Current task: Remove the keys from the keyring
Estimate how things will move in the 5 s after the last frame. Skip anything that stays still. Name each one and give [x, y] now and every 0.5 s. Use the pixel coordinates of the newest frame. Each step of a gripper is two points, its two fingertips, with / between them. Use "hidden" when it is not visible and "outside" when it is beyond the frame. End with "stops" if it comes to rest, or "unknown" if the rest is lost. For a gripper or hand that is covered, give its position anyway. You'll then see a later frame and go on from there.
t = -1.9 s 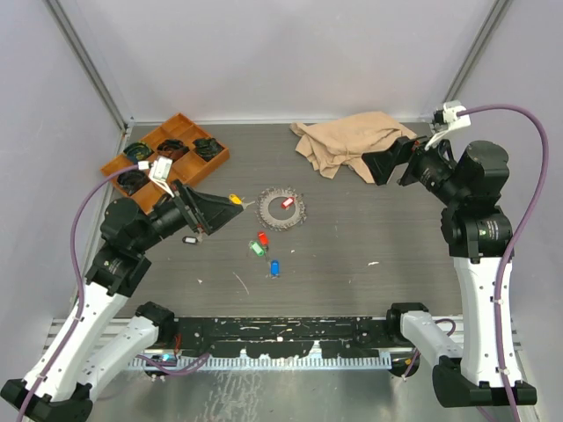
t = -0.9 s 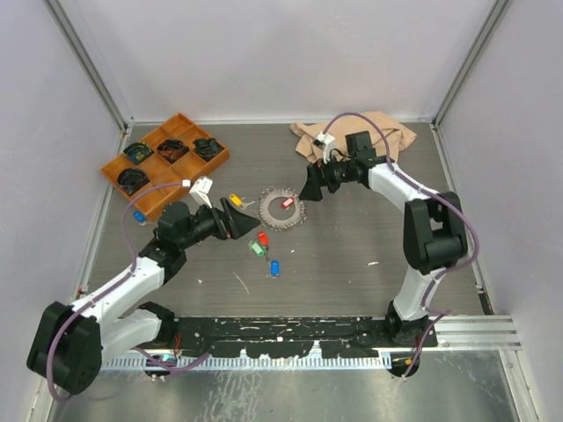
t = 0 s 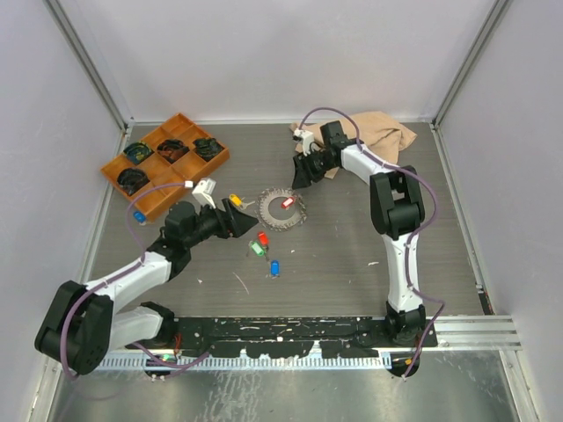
large metal keyring with small rings: [281, 208] [281, 208] [281, 209] [285, 185] [293, 239] [299, 235] [292, 218] [283, 235] [281, 235] [280, 233] [271, 242]
key with red and white tag: [288, 202] [288, 202] [289, 203] hidden [313, 228] [308, 221] [295, 205] [296, 220] [297, 224] [297, 226] [294, 236]
robot's left gripper: [242, 218]/[256, 219] [240, 216]/[254, 217] [239, 216]/[253, 218] [241, 218]/[250, 225] [267, 231]/[277, 244] [262, 221]/[277, 231] [281, 225]/[306, 235] [275, 221]/[297, 226] [278, 220]/[290, 227] [281, 224]/[286, 228] [282, 226]/[286, 229]
robot's right gripper: [294, 188]/[300, 183] [291, 192]/[296, 189] [291, 191]/[291, 191] [292, 180]/[292, 180] [302, 212]/[302, 212] [301, 214]/[301, 214] [295, 210]/[295, 210] [290, 210]/[290, 210] [288, 212]/[288, 212] [287, 214]/[287, 214] [289, 220]/[290, 214]

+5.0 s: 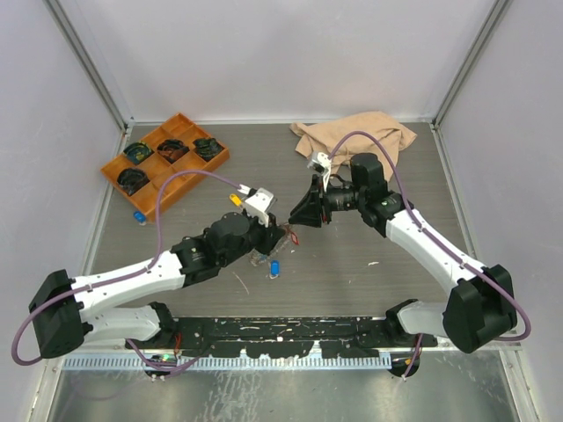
large metal keyring with small rings: [270, 243] [265, 244] [267, 245] [268, 242] [268, 239] [268, 237] [268, 235] [267, 234] [270, 240] [282, 241] [315, 240]
key with red and white tag: [294, 236] [287, 233] [287, 234] [292, 230] [288, 231] [288, 227] [289, 225] [292, 217] [301, 224] [304, 220] [314, 226]
robot's left gripper: [280, 227]/[284, 229] [271, 226]/[274, 227] [273, 227]/[276, 228] [275, 223]/[278, 224] [274, 220]/[277, 221] [274, 218]/[277, 219] [275, 217]/[278, 218] [272, 216]/[275, 217] [275, 223]/[278, 224] [283, 227]/[288, 230] [279, 229]/[288, 238]
robot's right gripper: [289, 220]/[290, 214] [296, 226]/[299, 214] [295, 235]/[296, 221] [293, 237]/[294, 223] [291, 233]/[291, 230] [290, 234]/[291, 225] [288, 230]/[289, 229] [292, 220]/[292, 220] [305, 227]/[305, 226] [308, 223]/[308, 223] [320, 229]/[320, 229]

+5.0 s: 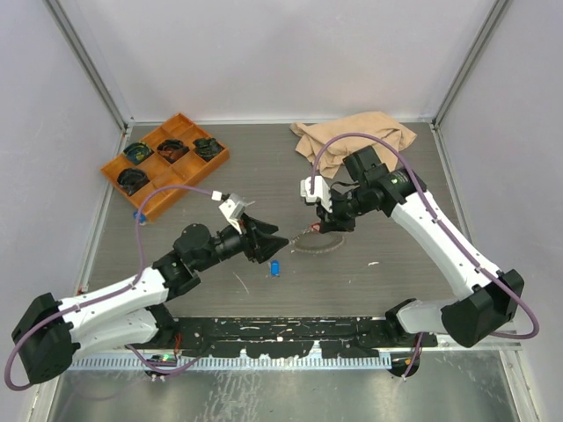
large metal keyring with small rings: [318, 240] [323, 241] [299, 248] [316, 244] stops
robot's left gripper: [279, 229]/[288, 239] [285, 224]/[294, 242] [291, 228]/[298, 236] [296, 231]/[301, 236] [304, 235]/[307, 243] [310, 233]/[313, 243] [309, 228]/[314, 237] [316, 229]/[319, 235] [316, 230]/[317, 230] [313, 228]/[313, 229] [312, 226]/[313, 227]

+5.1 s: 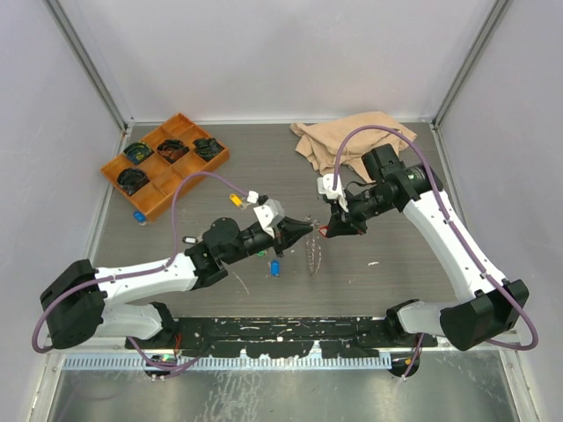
large metal keyring with small rings: [312, 245] [305, 244] [307, 242] [306, 241] [307, 240] [309, 236] [309, 234] [307, 232] [311, 234] [327, 235] [336, 230]
key with red and white tag: [323, 230] [323, 230] [321, 230] [319, 230] [317, 229] [317, 229] [318, 224] [319, 215] [323, 213] [335, 212] [347, 210]
robot's left gripper: [311, 225]/[312, 225] [308, 222]/[308, 223] [308, 219]/[309, 219] [307, 218]/[308, 219] [305, 217]/[305, 217] [307, 215]/[308, 215] [307, 212]/[307, 213] [305, 210]/[306, 211] [305, 211]/[310, 215] [294, 216]/[300, 223] [299, 226]/[305, 235]
robot's right gripper: [327, 234]/[327, 233] [326, 233]/[326, 233] [325, 233]/[325, 232] [323, 234]/[323, 233] [320, 233]/[320, 233] [320, 233]/[320, 233] [321, 229]/[321, 228] [322, 216]/[322, 215] [325, 218]/[325, 217] [340, 214]/[340, 214] [353, 207]/[353, 207]

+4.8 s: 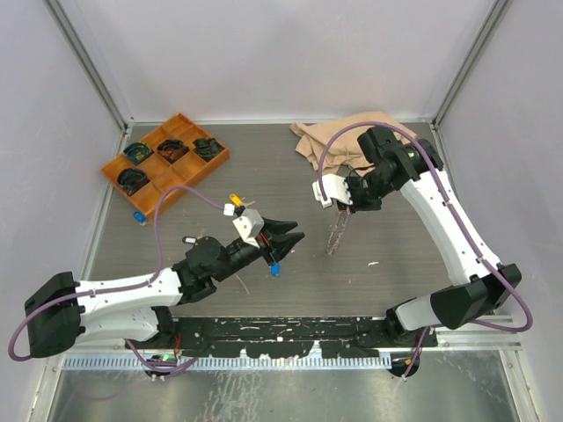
large metal keyring with small rings: [337, 229] [335, 232] [334, 220] [333, 218] [330, 216] [327, 213] [328, 216] [325, 218] [320, 220] [314, 221] [315, 230]
key with red and white tag: [347, 210] hidden hidden [338, 197] [337, 196] [335, 195] [333, 197] [330, 198] [327, 200] [324, 203] [320, 214]
robot's left gripper: [298, 224]/[304, 232] [301, 228]/[307, 237] [298, 224]/[308, 238] [312, 240]/[314, 243] [329, 242]/[331, 245] [314, 230]/[319, 232] [305, 219]/[311, 221] [300, 213]/[307, 215] [300, 210]/[306, 213] [302, 204]/[309, 207] [299, 207]/[306, 211]
robot's right gripper: [350, 210]/[350, 209] [354, 206]/[353, 205] [351, 204]/[351, 203] [347, 201]/[347, 201] [345, 199]/[345, 198] [343, 200]/[343, 200] [342, 201]/[342, 201] [339, 202]/[339, 202] [332, 206]/[332, 206] [327, 208]/[327, 208] [322, 217]/[323, 217]

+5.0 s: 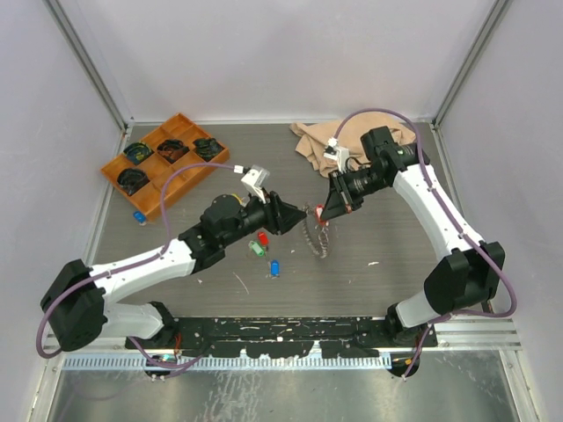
large metal keyring with small rings: [315, 230] [317, 211] [311, 223] [318, 209] [318, 209] [313, 223] [312, 222] [314, 210] [300, 231] [309, 233] [310, 236]
key with red and white tag: [320, 215] [320, 209] [318, 209] [318, 208] [318, 210] [316, 211] [317, 210] [313, 212] [305, 219] [303, 225] [298, 234]
robot's left gripper: [298, 208]/[305, 212] [299, 213]/[305, 213] [307, 215]/[313, 211] [311, 210]/[315, 205] [318, 204]/[320, 201] [322, 199]/[323, 197] [322, 198]/[322, 198] [316, 202]/[317, 202] [311, 210]/[311, 209] [313, 218]/[313, 217] [308, 231]/[309, 230]
robot's right gripper: [322, 218]/[323, 218] [320, 213]/[320, 214] [316, 210]/[316, 210] [316, 209]/[317, 209] [316, 210]/[316, 211] [316, 209]/[316, 210] [316, 208]/[316, 209] [317, 212]/[318, 215] [328, 212]/[331, 201] [330, 223]/[329, 192] [325, 221]/[322, 204]

